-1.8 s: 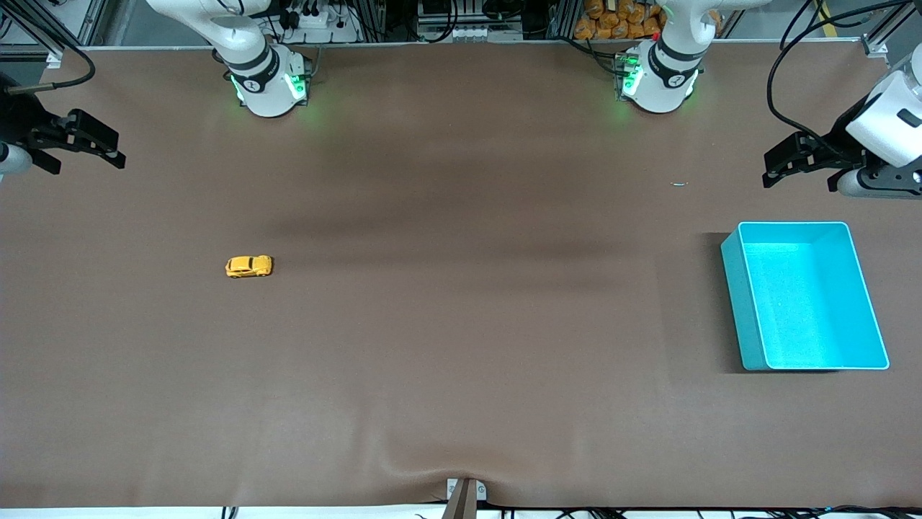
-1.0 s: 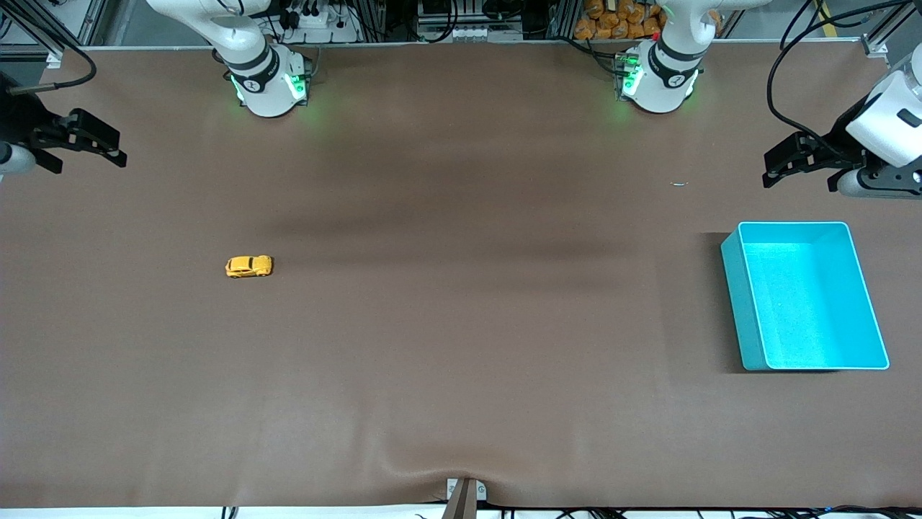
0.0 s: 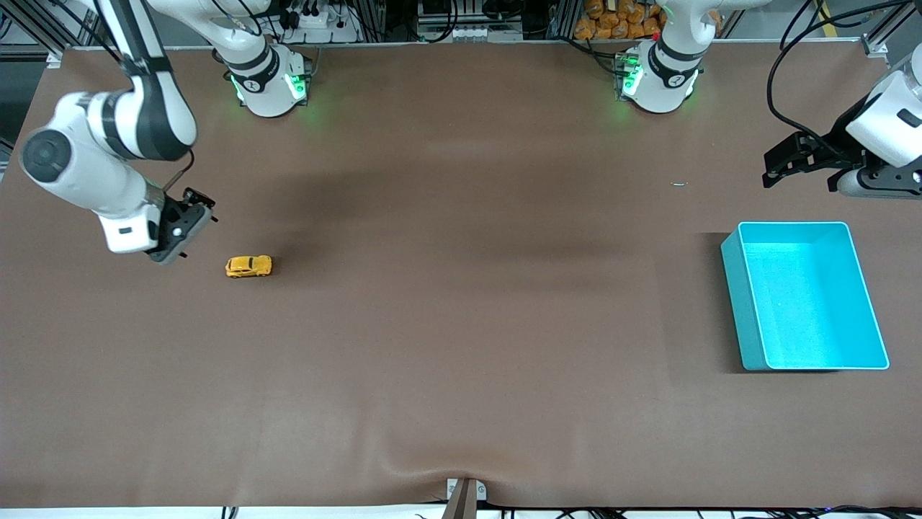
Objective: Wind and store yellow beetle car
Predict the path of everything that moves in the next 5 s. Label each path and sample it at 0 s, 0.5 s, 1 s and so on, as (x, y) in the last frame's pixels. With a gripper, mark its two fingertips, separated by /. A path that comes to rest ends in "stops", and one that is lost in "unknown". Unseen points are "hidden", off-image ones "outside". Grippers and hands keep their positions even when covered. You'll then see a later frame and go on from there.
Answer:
yellow toy beetle car: (249, 267) (249, 267) (249, 267) (249, 267) (249, 267) (249, 267) (249, 267) (248, 267) (246, 267) (238, 267) (231, 268)
robot's right gripper: (182, 253)/(211, 220) (209, 272)/(224, 238) (236, 275)/(246, 245) (240, 277)/(246, 250) (239, 278)/(245, 253) (241, 276)/(245, 256) (241, 274)/(244, 259) (241, 274)/(244, 259) (239, 274)/(242, 259) (231, 275)/(234, 259) (224, 275)/(227, 259)

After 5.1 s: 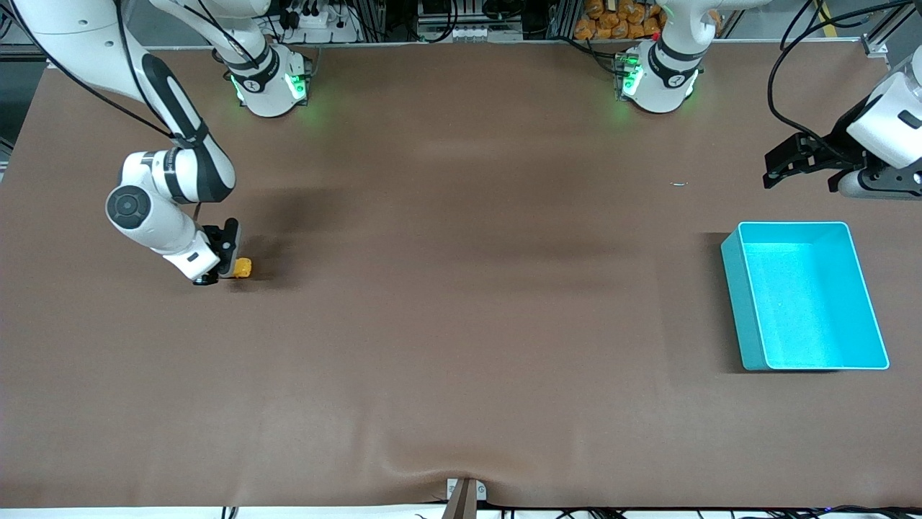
yellow toy beetle car: (229, 268) (212, 268) (203, 268) (197, 268) (192, 268) (189, 267) (261, 273) (382, 283) (538, 289) (664, 288) (702, 287)
robot's right gripper: (221, 275)/(224, 259) (204, 275)/(208, 259) (195, 274)/(199, 259) (189, 274)/(193, 258) (183, 274)/(187, 258) (180, 274)/(184, 258) (160, 280)/(166, 244) (147, 282)/(153, 244) (148, 285)/(155, 247) (124, 294)/(136, 253) outside/(44, 250)

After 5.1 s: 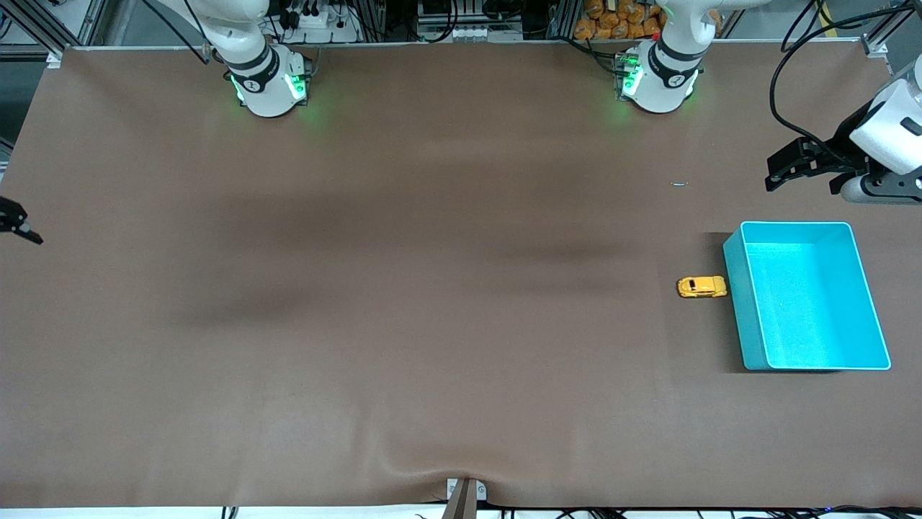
robot's left gripper: (770, 186)/(829, 188) (777, 203)/(831, 203) (749, 237)/(796, 231) (703, 267)/(740, 247) (686, 278)/(711, 249) (687, 283)/(697, 248) (709, 290)/(710, 254) (705, 295)/(705, 259) (700, 300)/(699, 266) (698, 297)/(697, 279) (697, 303)/(697, 284)
robot's right gripper: outside/(39, 242) (1, 242)/(63, 220) (44, 211)/(103, 206) (55, 199)/(114, 195) (63, 179)/(122, 175) (59, 177)/(117, 172) (57, 177)/(115, 172) (54, 179)/(113, 174) (43, 177)/(101, 174) stops

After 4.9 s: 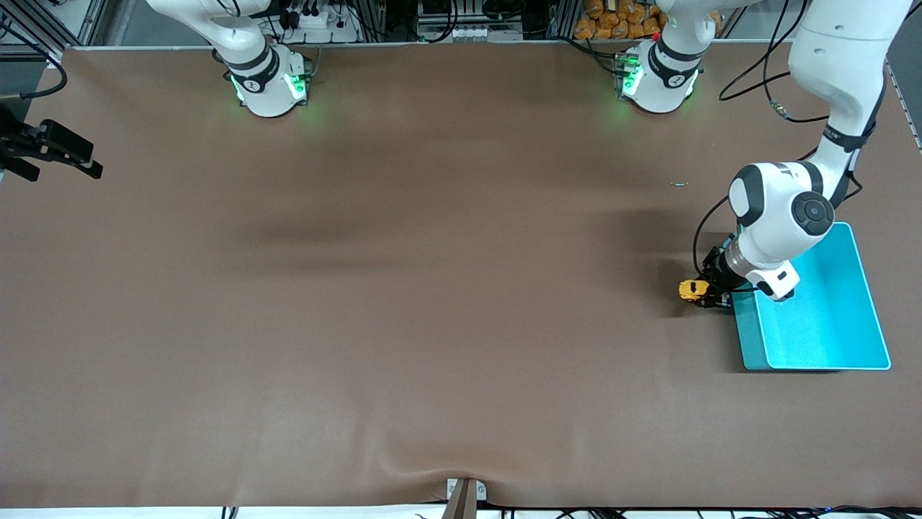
yellow toy beetle car: (705, 291) (715, 293) (732, 285) (771, 281) (803, 285) (812, 286) (808, 296) (803, 305) (795, 307) (787, 310) (784, 311)
robot's left gripper: (699, 303)/(698, 284) (708, 304)/(710, 284) (723, 295)/(728, 274) (758, 290)/(767, 271) (789, 289)/(806, 277) (796, 284)/(818, 279) (795, 286)/(817, 283) (788, 302)/(810, 300) (780, 305)/(801, 303) (775, 306)/(800, 303) (771, 308)/(809, 305)

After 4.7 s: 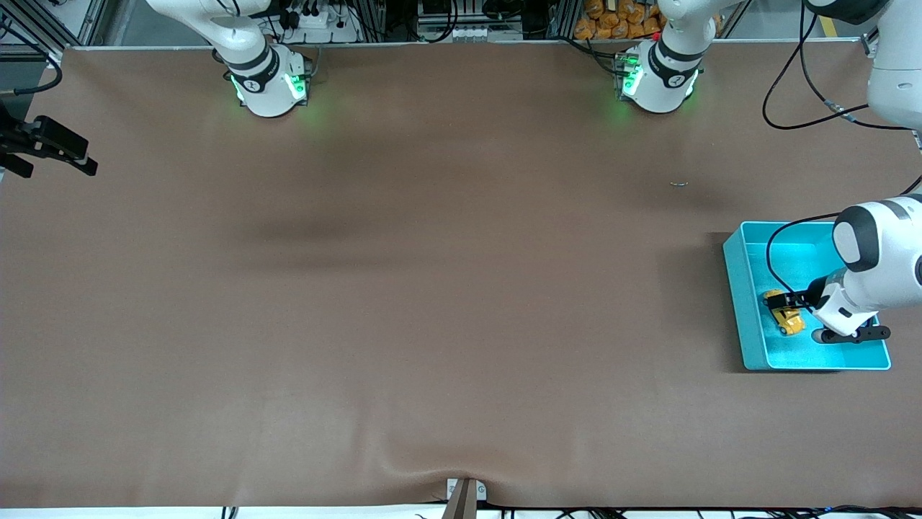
robot's left gripper: (771, 306)/(806, 303) (777, 313)/(817, 309) (798, 310)/(843, 308) (792, 291)/(842, 289) (755, 253)/(806, 250) (738, 208)/(793, 205) (740, 188)/(797, 187) (747, 163)/(807, 168) stops

